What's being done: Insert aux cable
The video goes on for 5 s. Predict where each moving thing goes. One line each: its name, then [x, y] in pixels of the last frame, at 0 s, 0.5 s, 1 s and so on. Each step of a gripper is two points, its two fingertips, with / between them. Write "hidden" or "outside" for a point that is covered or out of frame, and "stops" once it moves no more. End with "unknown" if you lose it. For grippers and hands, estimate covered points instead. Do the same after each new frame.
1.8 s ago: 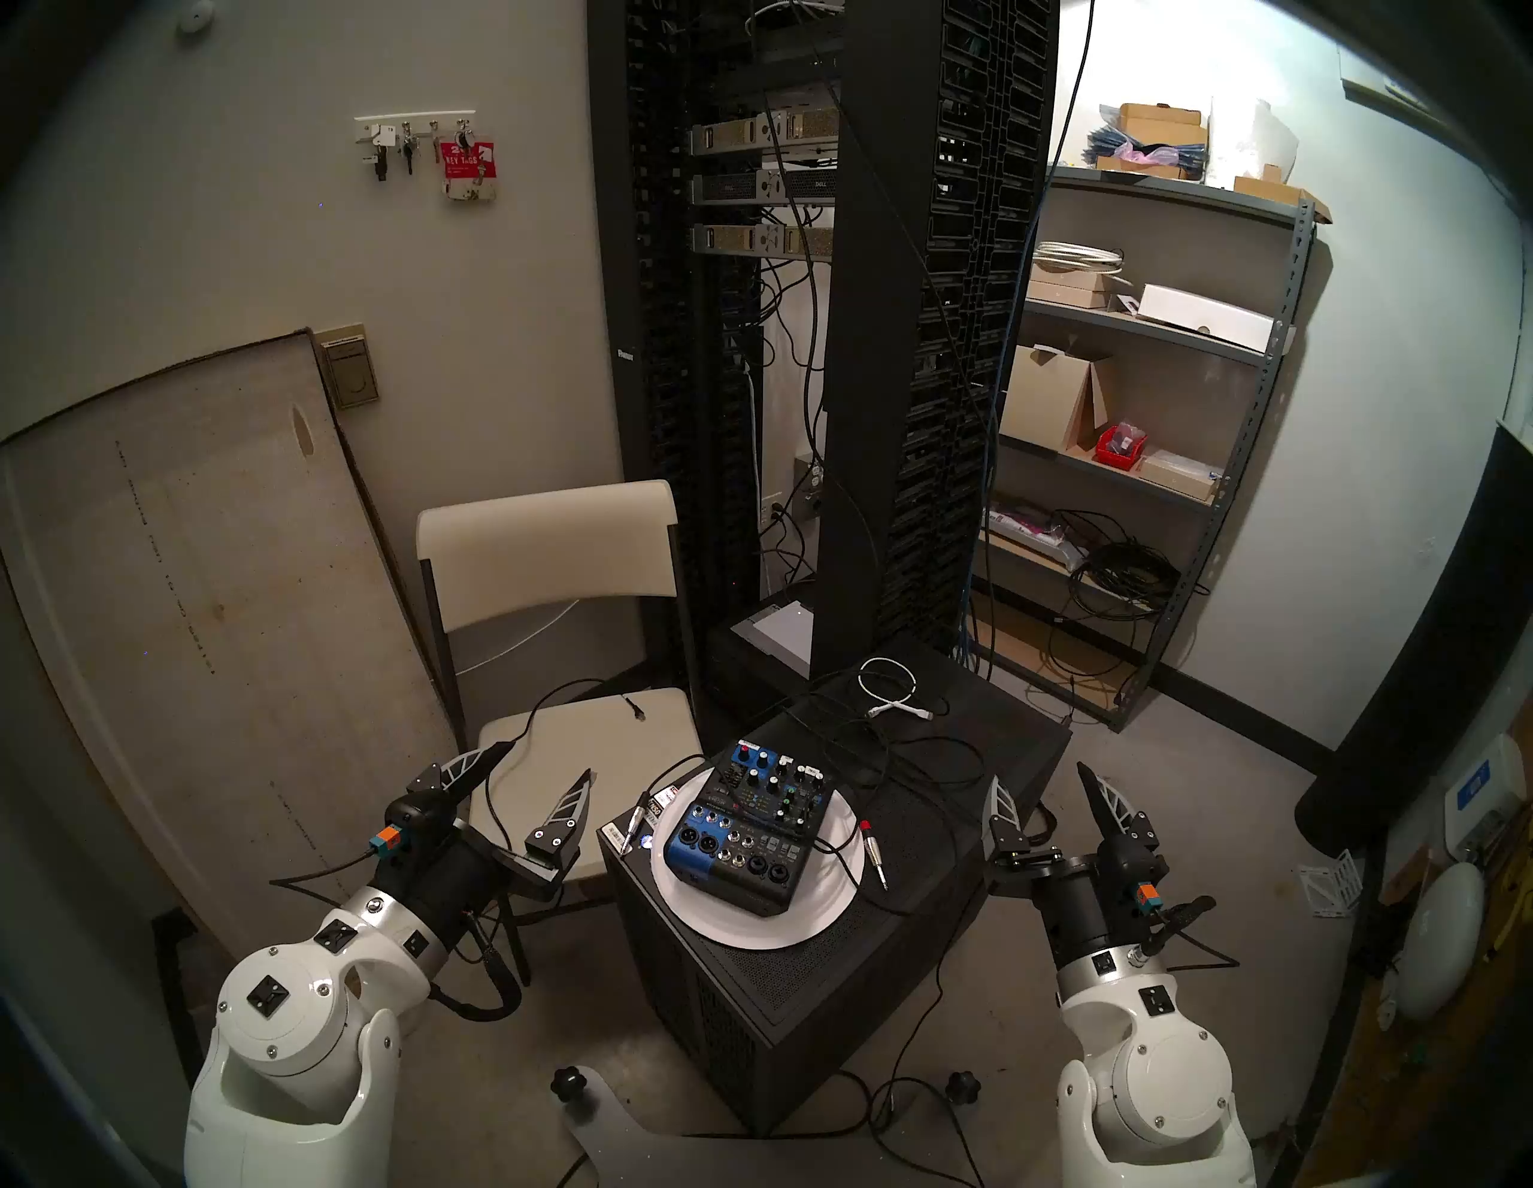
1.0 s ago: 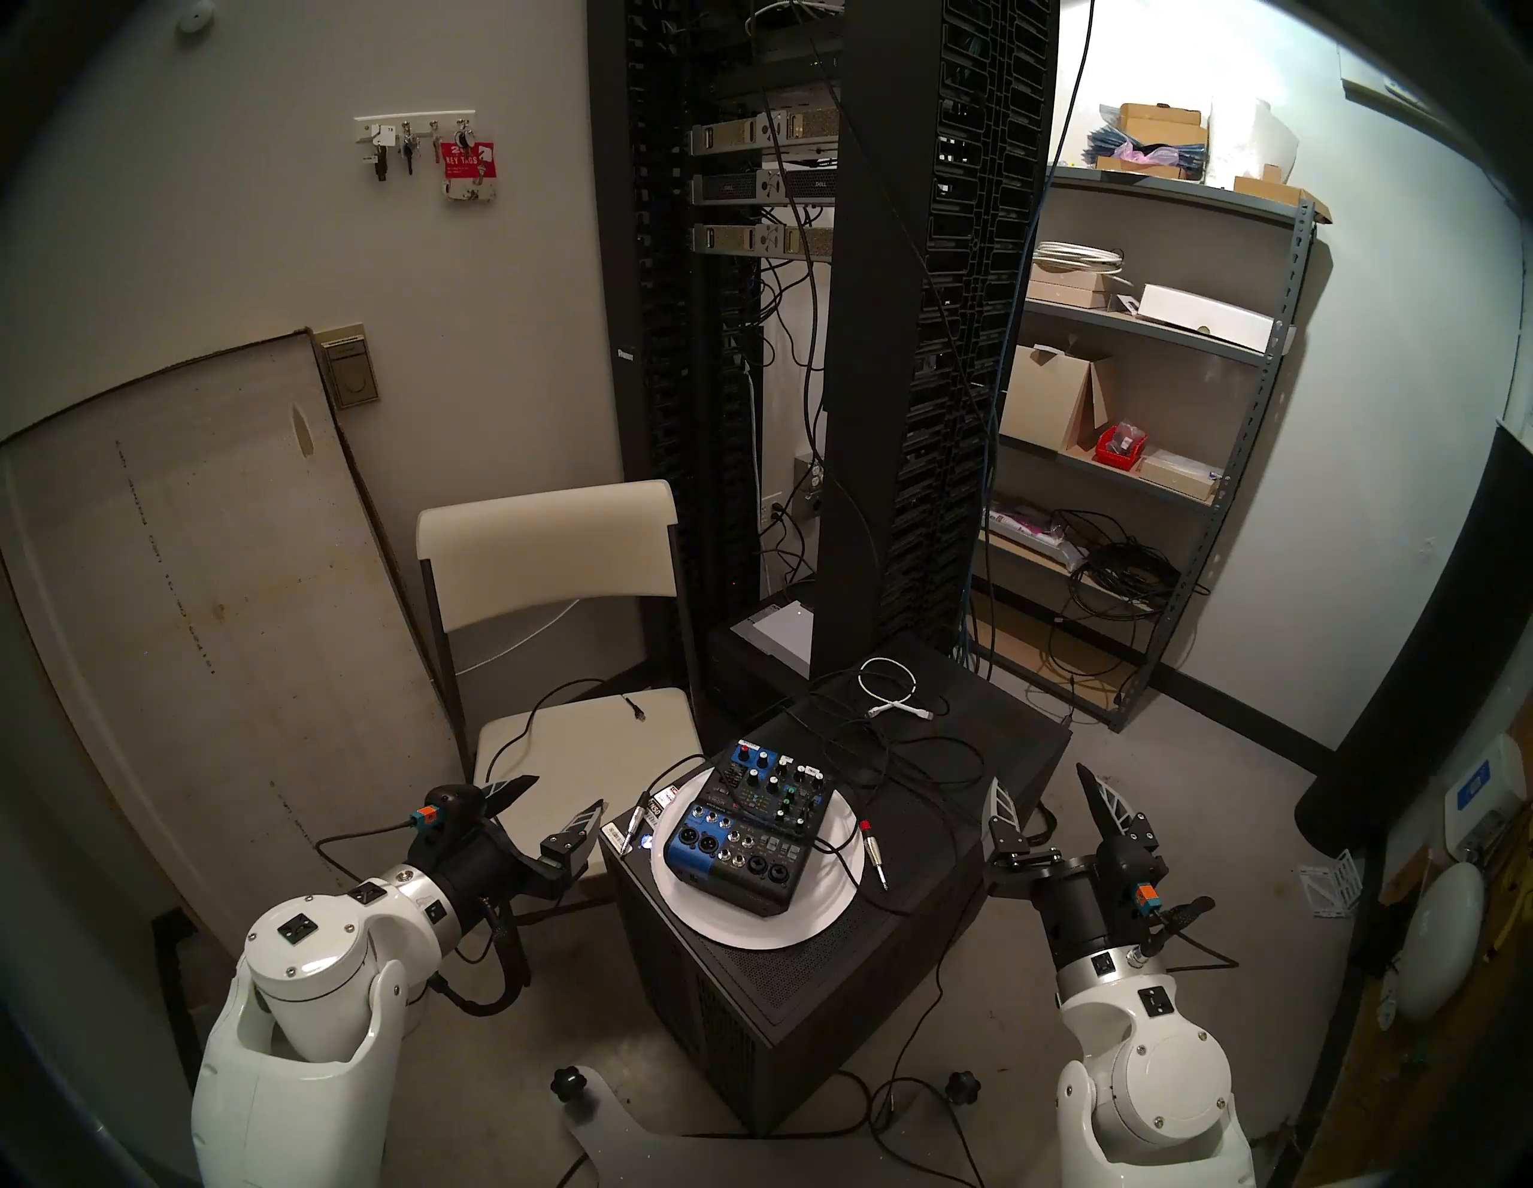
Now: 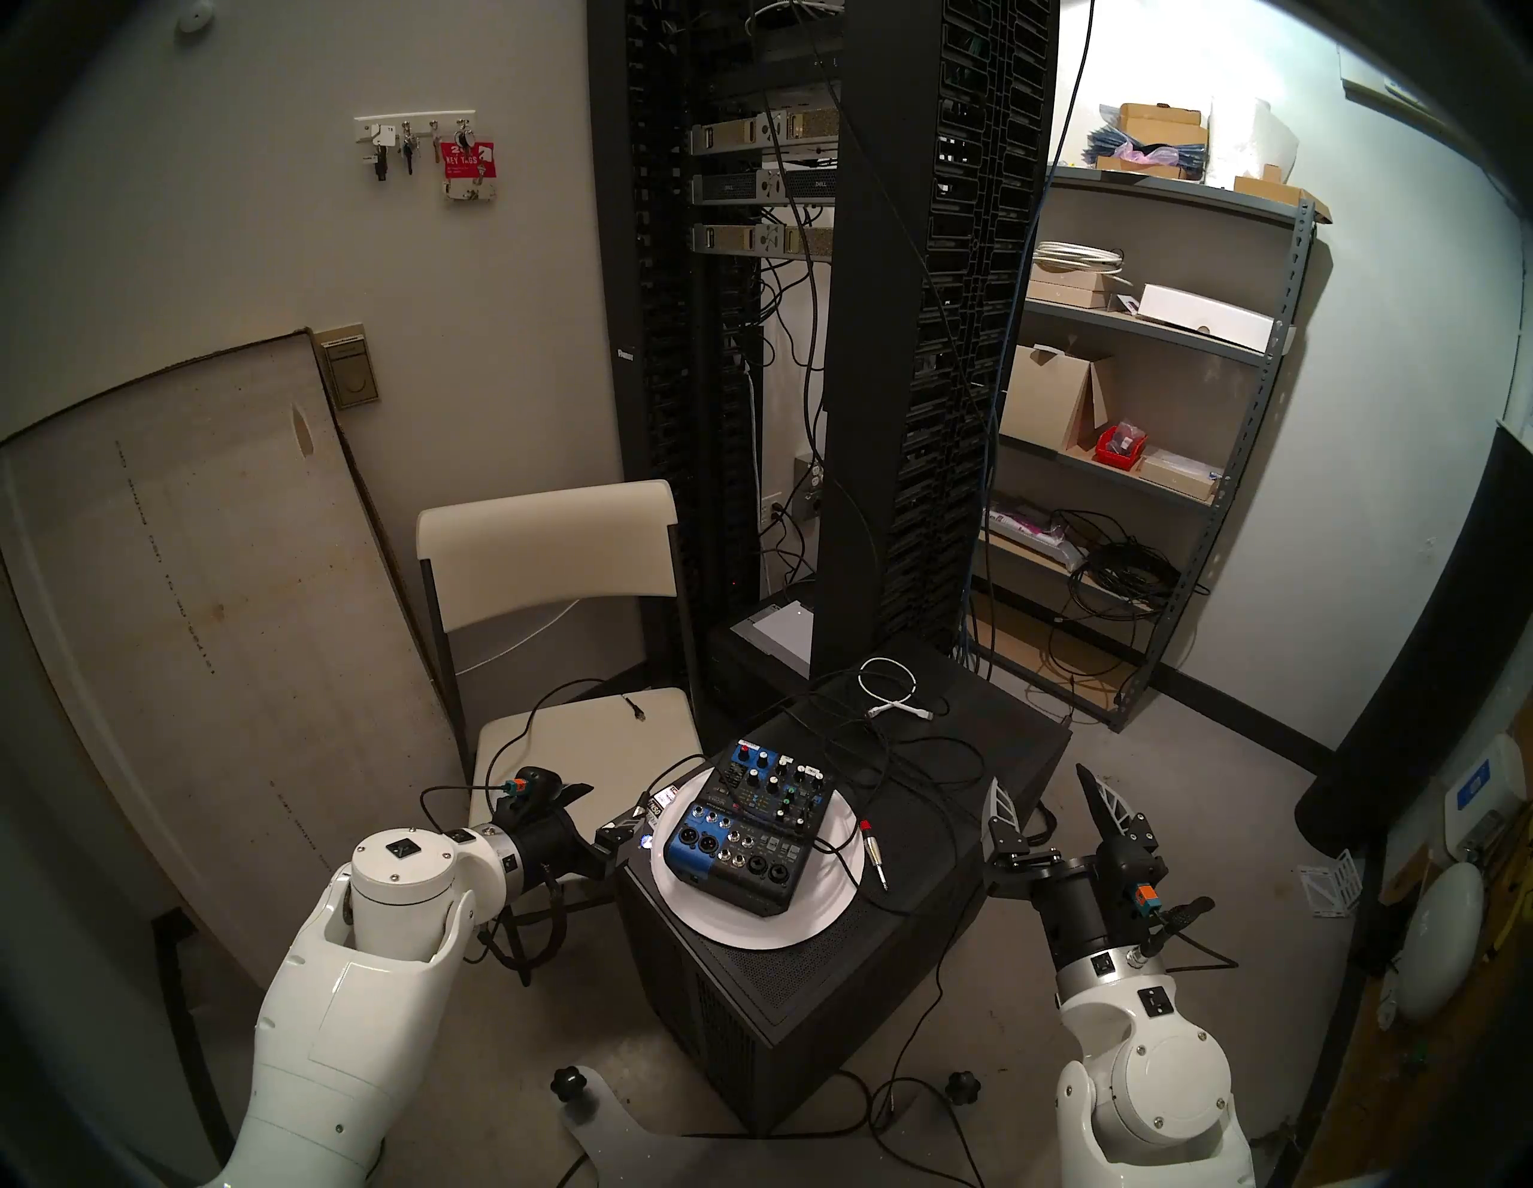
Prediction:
robot's left gripper: [590, 785]/[643, 811] [601, 773]/[650, 799] [620, 768]/[667, 796] [617, 766]/[663, 795] [603, 768]/[649, 798] [611, 783]/[657, 812] [619, 785]/[664, 815] [629, 792]/[661, 814] [610, 788]/[650, 813] stops

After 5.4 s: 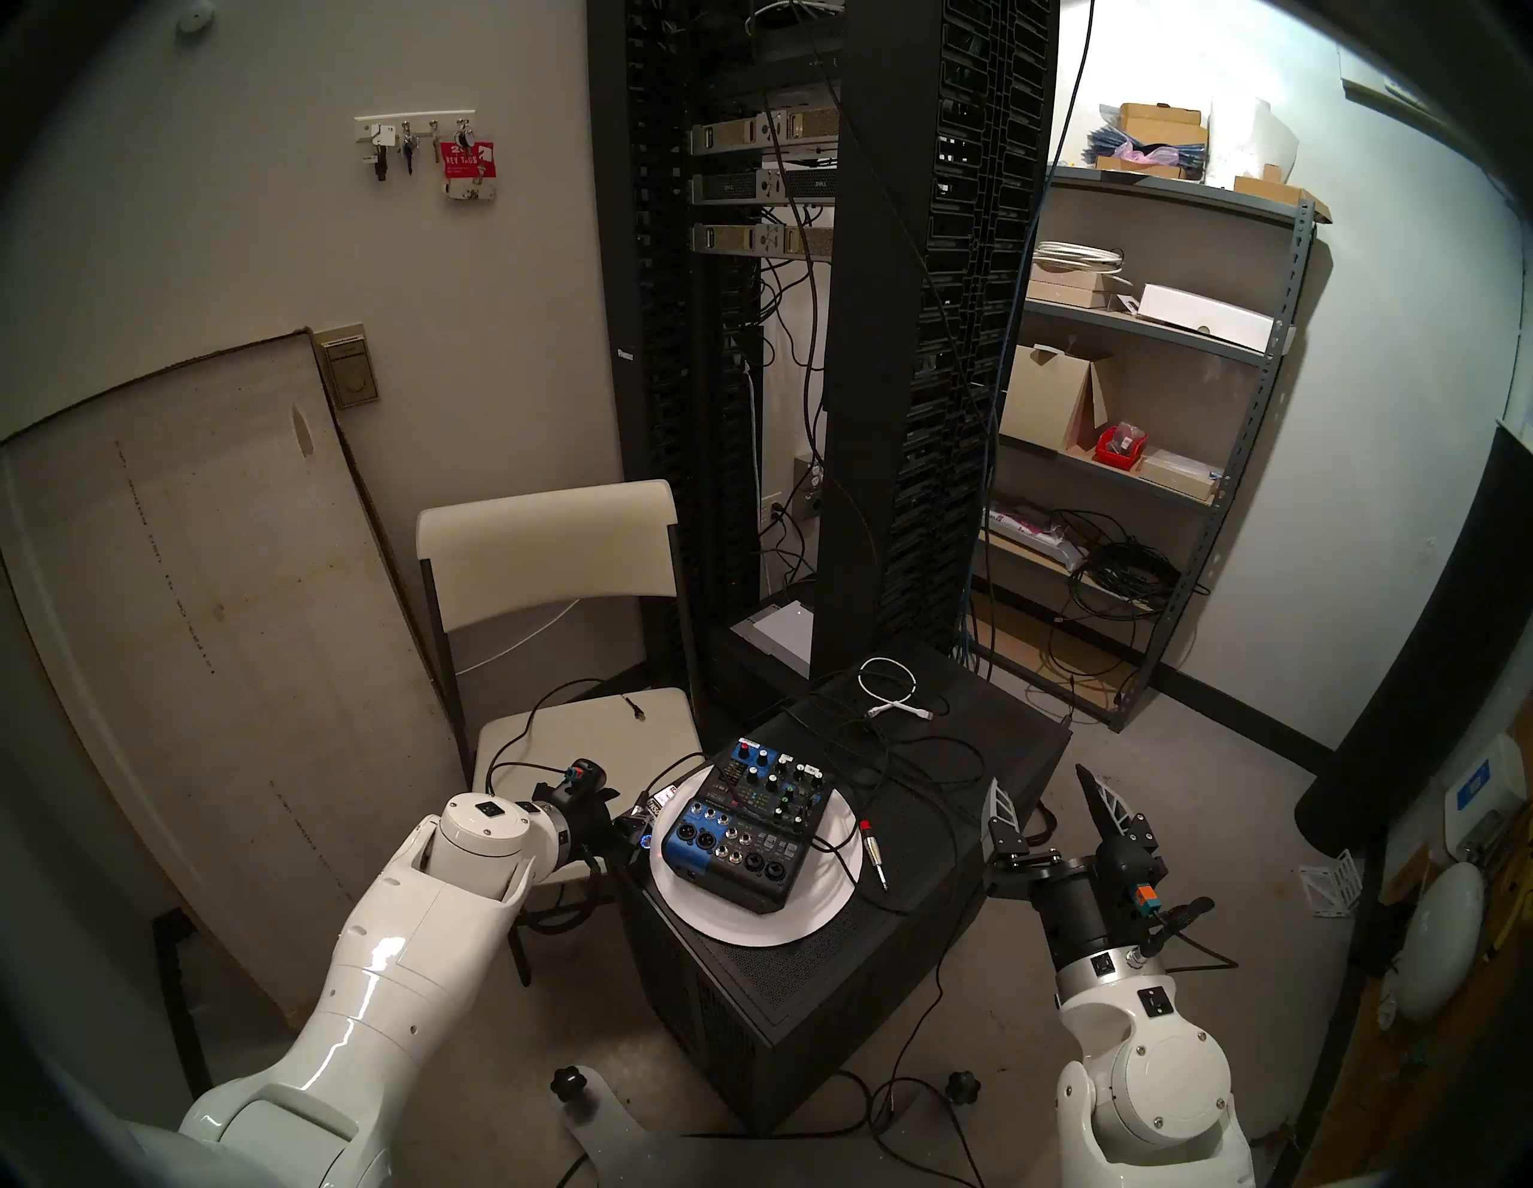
black aux cable: [666, 778] [663, 776] [661, 769] [666, 743] [667, 716] [671, 715] [702, 731] [726, 747] [750, 763] [772, 778] [786, 790]
robot's left gripper: [615, 790]/[648, 811] [623, 798]/[638, 807] [625, 794]/[633, 798] [627, 768]/[635, 770] [616, 737]/[625, 740] [615, 752]/[623, 755] [669, 771]/[678, 777] [694, 795]/[703, 802] [703, 803]/[713, 811] [725, 803]/[735, 811] [739, 828]/[748, 837]
robot's right gripper: [1074, 771]/[995, 771] [1074, 771]/[995, 771] [1074, 771]/[995, 771] [1074, 771]/[995, 771] [1074, 772]/[995, 771] [1074, 772]/[995, 771] [1027, 775]/[951, 781] [960, 798]/[889, 812] [873, 838]/[808, 858] [829, 823]/[769, 841] [811, 807]/[760, 810]

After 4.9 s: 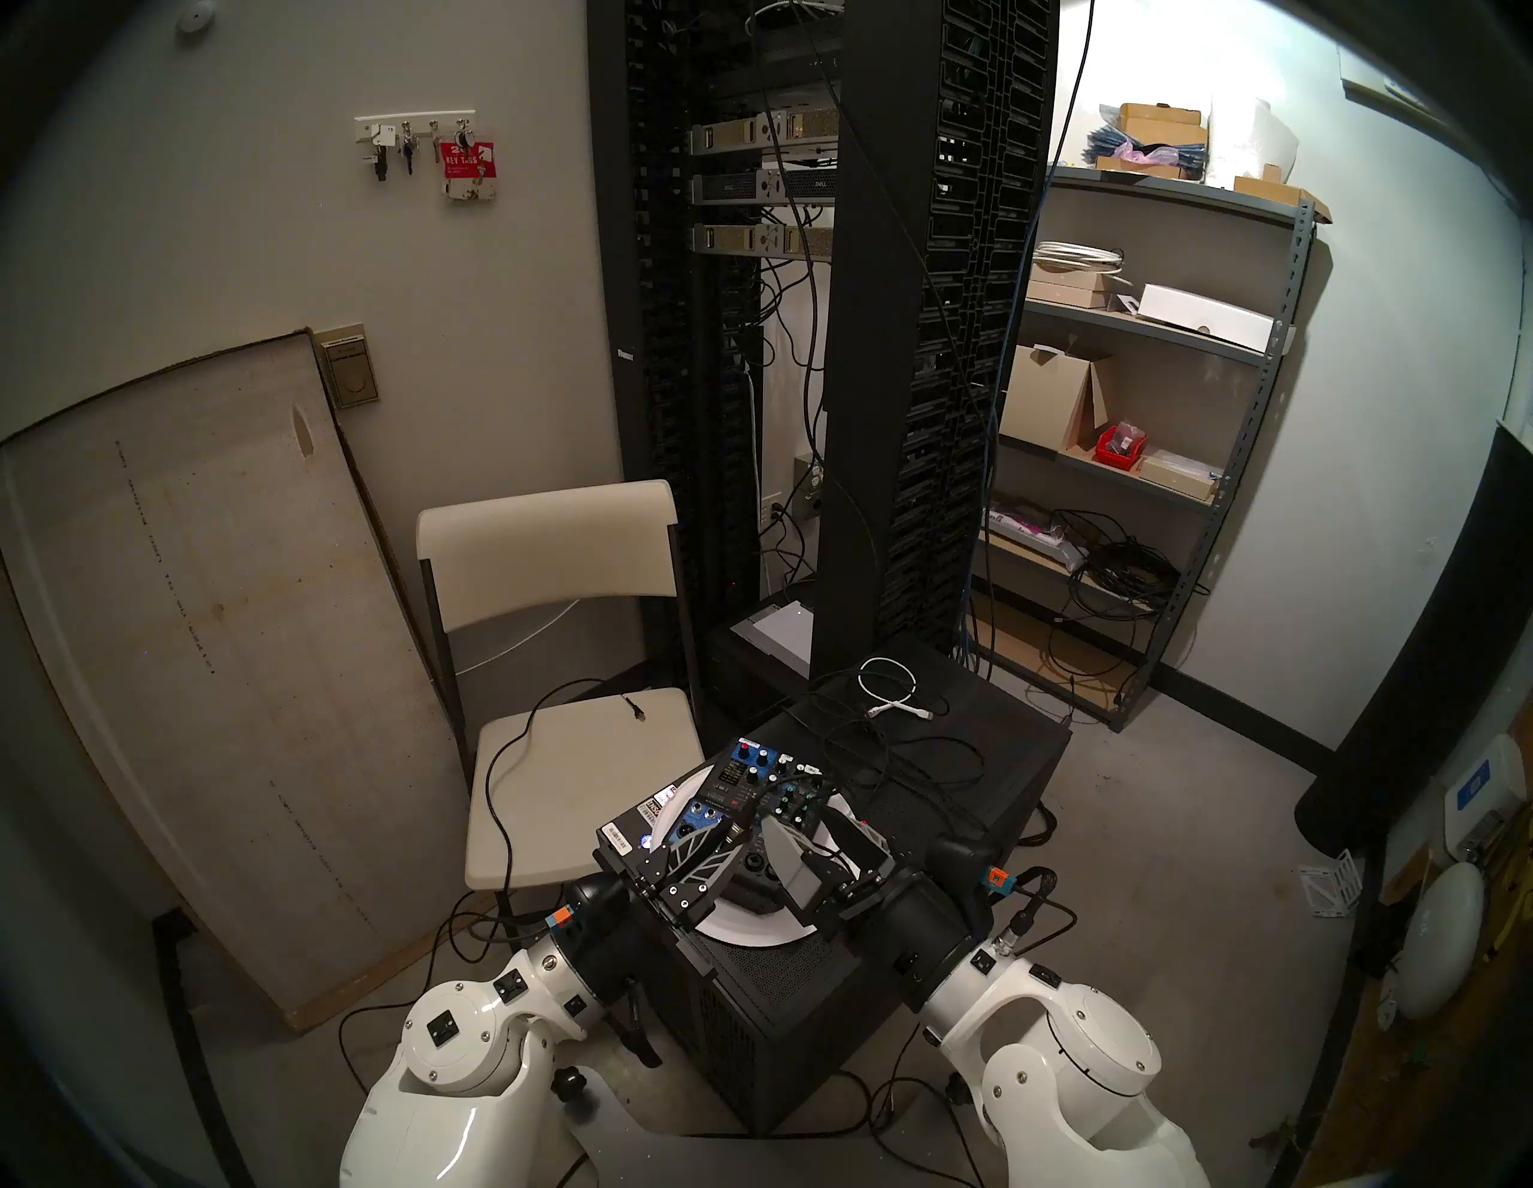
robot's left gripper: [737, 822]/[746, 831] [742, 832]/[751, 841] [745, 826]/[754, 835] [751, 837]/[760, 846] [753, 841]/[762, 851] [750, 836]/[760, 845] [755, 837]/[764, 846] [761, 846]/[770, 856] [760, 848]/[770, 857] [763, 844]/[771, 852] [742, 830]/[765, 851]
robot's right gripper: [815, 808]/[764, 812] [792, 820]/[741, 822] [786, 833]/[733, 836] [778, 829]/[726, 832] [771, 821]/[732, 823] [758, 824]/[739, 825] [754, 823]/[741, 824] [760, 817]/[730, 819] [751, 815]/[743, 815] [753, 812]/[750, 812] [767, 800]/[764, 801]

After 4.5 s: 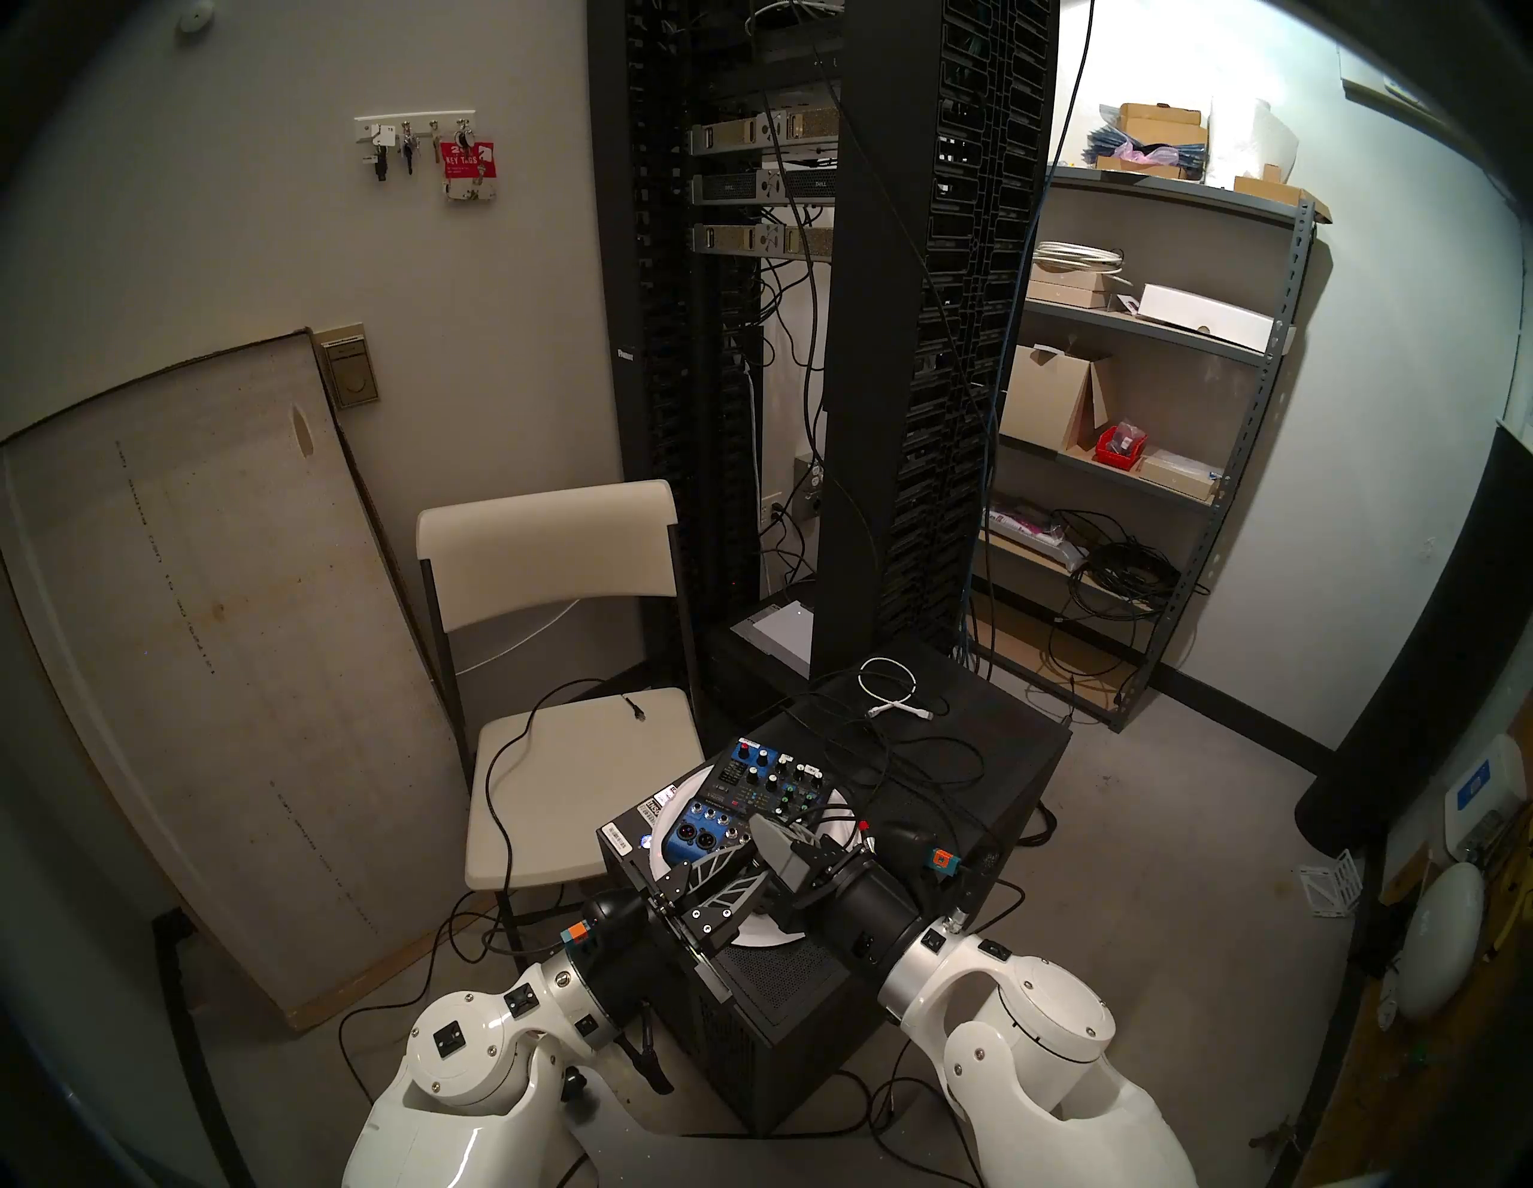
robot's left gripper: [763, 844]/[771, 852] [742, 830]/[765, 851] [688, 812]/[746, 865] [639, 807]/[699, 854] [621, 773]/[685, 814] [638, 767]/[702, 810] [631, 765]/[696, 807] stops
robot's right gripper: [753, 812]/[750, 812] [767, 800]/[764, 801] [775, 790]/[772, 790] [766, 803]/[762, 804] [759, 815]/[755, 817] [762, 820]/[757, 822] [765, 804]/[761, 805] [776, 800]/[772, 802] stops

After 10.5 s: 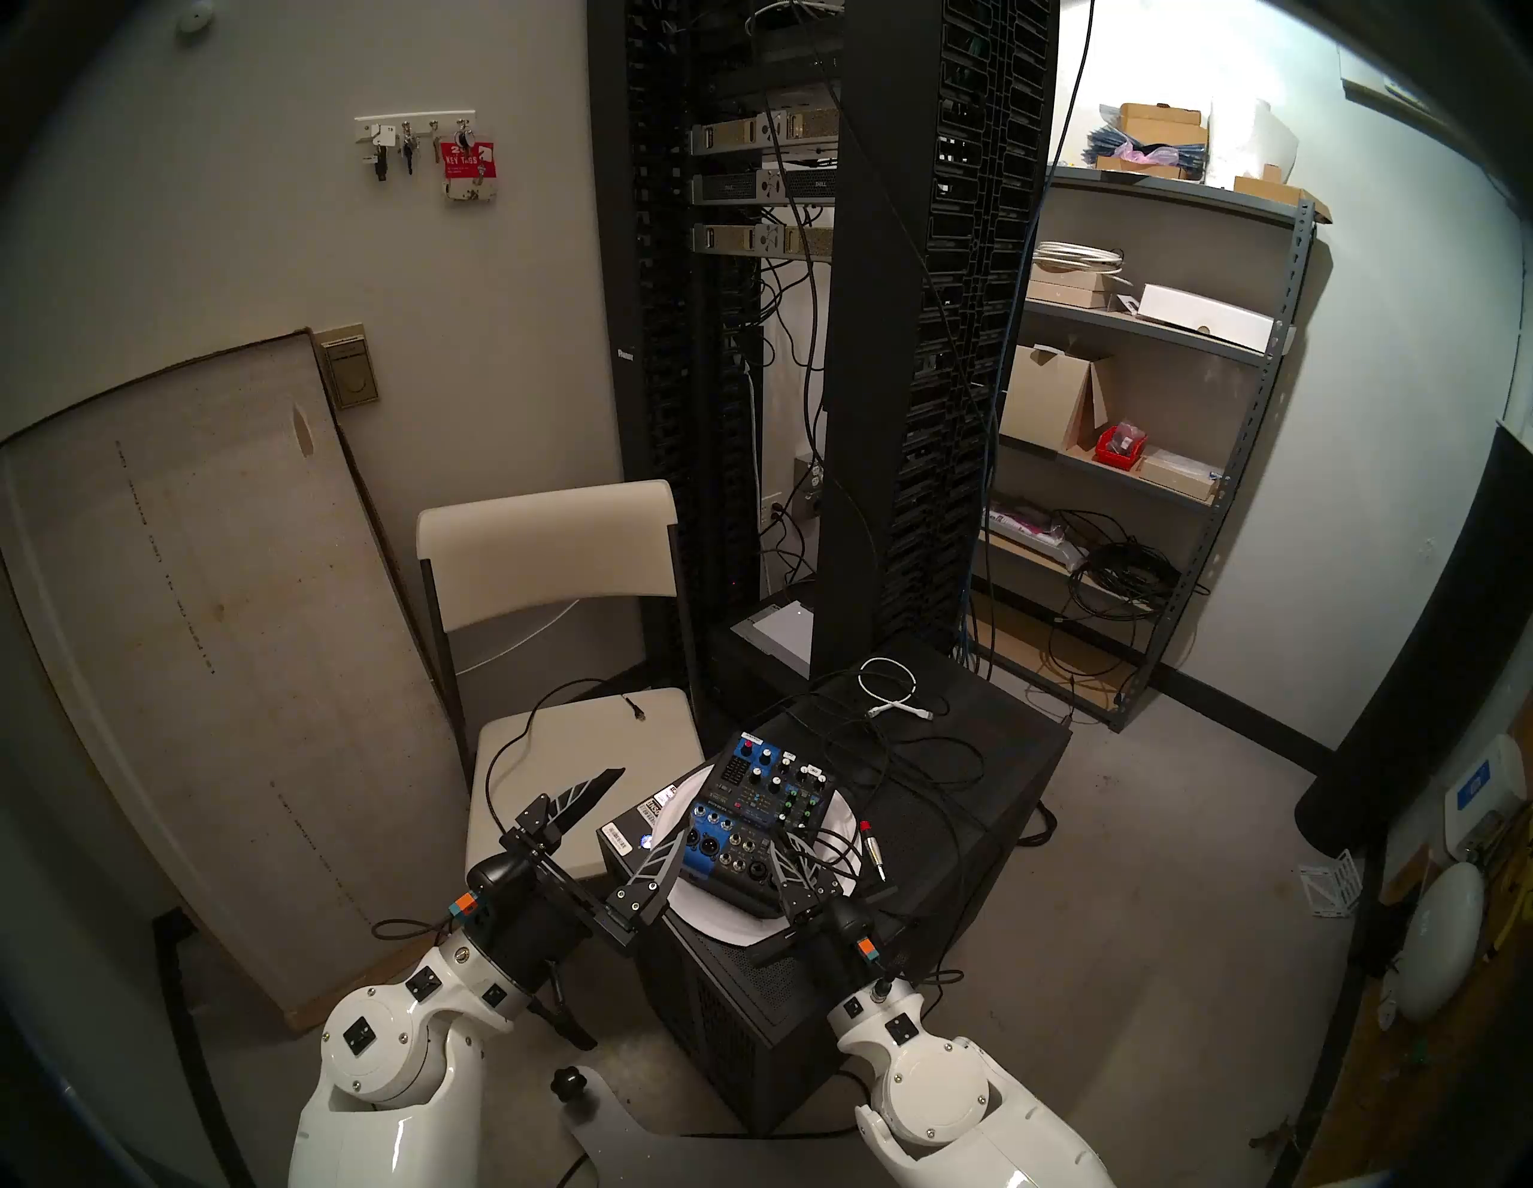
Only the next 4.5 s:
robot's left gripper: [621, 770]/[686, 813] [639, 797]/[700, 844] [670, 832]/[687, 845] [674, 834]/[684, 842] [680, 822]/[690, 830] stops

